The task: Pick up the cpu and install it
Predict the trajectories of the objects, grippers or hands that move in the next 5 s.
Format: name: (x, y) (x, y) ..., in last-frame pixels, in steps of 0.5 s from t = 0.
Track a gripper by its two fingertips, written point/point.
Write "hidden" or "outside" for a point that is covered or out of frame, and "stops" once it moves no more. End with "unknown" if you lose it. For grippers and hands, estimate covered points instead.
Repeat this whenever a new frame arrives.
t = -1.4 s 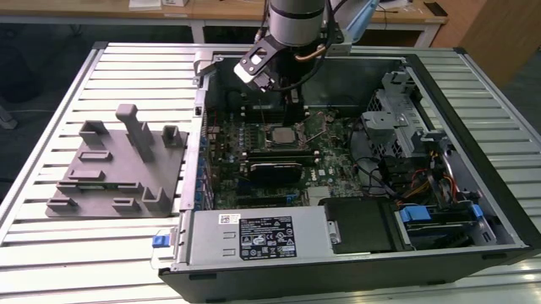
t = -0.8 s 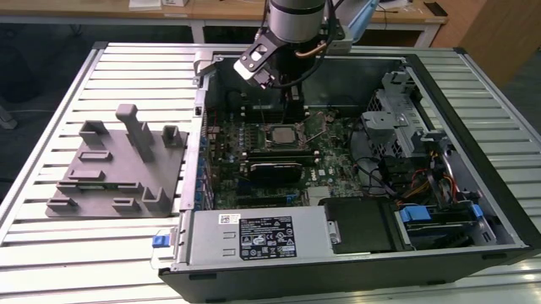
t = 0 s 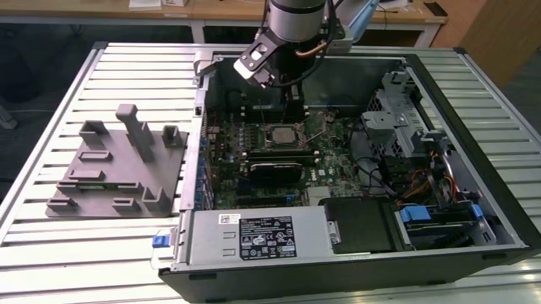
gripper: (287, 126)/(285, 107) (287, 123)/(285, 110) (287, 120)/(286, 113) (286, 116)/(286, 116) (288, 116)/(288, 116) (288, 117)/(288, 117) (289, 117)/(289, 117) (291, 117)/(291, 117) (294, 117)/(294, 117) (299, 117)/(299, 116) (308, 117)/(308, 116)

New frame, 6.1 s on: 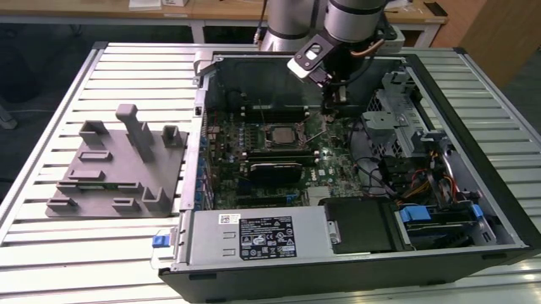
gripper: (324, 116)/(324, 116) (329, 116)/(329, 116) (330, 120)/(330, 119) (329, 121)/(329, 121) (328, 123)/(328, 123) (328, 123)/(328, 122) (330, 121)/(330, 121) (332, 122)/(332, 122) (331, 126)/(331, 126) (331, 125)/(331, 125) (334, 121)/(334, 121)

